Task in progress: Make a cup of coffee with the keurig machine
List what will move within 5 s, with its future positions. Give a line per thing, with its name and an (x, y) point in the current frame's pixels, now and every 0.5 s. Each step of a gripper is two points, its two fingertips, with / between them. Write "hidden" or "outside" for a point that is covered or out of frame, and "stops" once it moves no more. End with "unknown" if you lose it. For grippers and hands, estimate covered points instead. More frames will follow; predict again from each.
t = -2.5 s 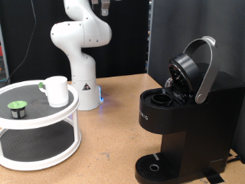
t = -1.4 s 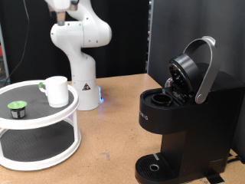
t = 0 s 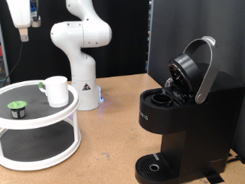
coffee pod with green top: (18, 109) (18, 109) (18, 109) (18, 109) (18, 109) (18, 109) (18, 109) (18, 109) (18, 109) (18, 109) (20, 101)
white robot gripper: (25, 41)/(25, 31) (23, 44)/(24, 34) (22, 48)/(23, 38) (21, 62)/(23, 51) (20, 80)/(22, 67) (19, 92)/(21, 78) (17, 102)/(21, 87) (16, 109)/(19, 94) (17, 112)/(19, 100) (17, 112)/(19, 103) (20, 104)/(20, 98)

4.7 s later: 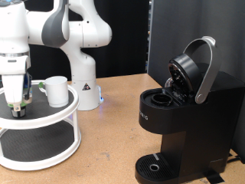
coffee pod with green top: (18, 108) (22, 93) (31, 86) (50, 84) (71, 79) (89, 75) (101, 73) (116, 72) (121, 73) (133, 74) (147, 75)
white robot gripper: (17, 111)/(18, 104) (21, 95)/(22, 89) (30, 88)/(31, 82) (48, 85)/(50, 80) (69, 80)/(72, 75) (87, 76)/(89, 71) (100, 74)/(100, 69) (117, 72)/(113, 68) (123, 74)/(118, 69) (136, 75)/(130, 70) (152, 76)/(144, 71)

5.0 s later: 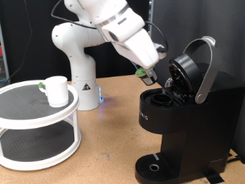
coffee pod with green top: (147, 75) (157, 79) (159, 86) (159, 93) (160, 95) (161, 96) (161, 96) (161, 96) (161, 96) (161, 98) (162, 100)
white robot gripper: (152, 76)/(144, 71) (162, 79)/(153, 75) (164, 88)/(156, 82) (164, 96)/(155, 90) (166, 102)/(152, 90) (169, 105)/(150, 90) (168, 97)/(149, 84) (166, 88)/(147, 76) (164, 92)/(146, 80) (165, 96)/(148, 83) (169, 93)/(150, 81)

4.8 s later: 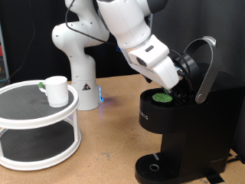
white robot gripper: (169, 94)/(150, 82) (168, 92)/(150, 80) (153, 78)/(138, 69) (151, 63)/(136, 56) (149, 48)/(135, 42) (147, 41)/(133, 36) (164, 39)/(149, 34) (196, 41)/(177, 36) (210, 37)/(193, 33) (213, 33)/(205, 32) (213, 35)/(209, 34)

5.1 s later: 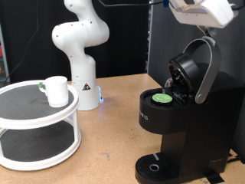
black Keurig lid with silver handle: (193, 70) (193, 70) (187, 71) (179, 75) (174, 83) (172, 89) (171, 92) stops
white robot gripper: (213, 36)/(210, 35) (213, 37)/(210, 36) (199, 36)/(196, 36) (179, 44)/(176, 43) (160, 59)/(158, 58) (149, 76)/(147, 75) (145, 89)/(144, 87) (150, 88)/(148, 86) (159, 72)/(157, 70) (152, 67)/(150, 66) (149, 66)/(147, 64)

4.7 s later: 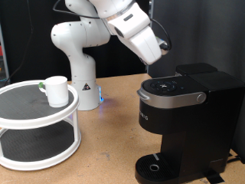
white robot gripper: (147, 65)/(145, 64) (150, 66)/(149, 65) (138, 58)/(137, 56) (129, 54)/(129, 52) (118, 48)/(118, 46) (107, 44)/(107, 42) (95, 40)/(96, 38) (81, 36)/(82, 34) (70, 36)/(71, 34) (62, 33)/(63, 31) (50, 39)/(53, 37)

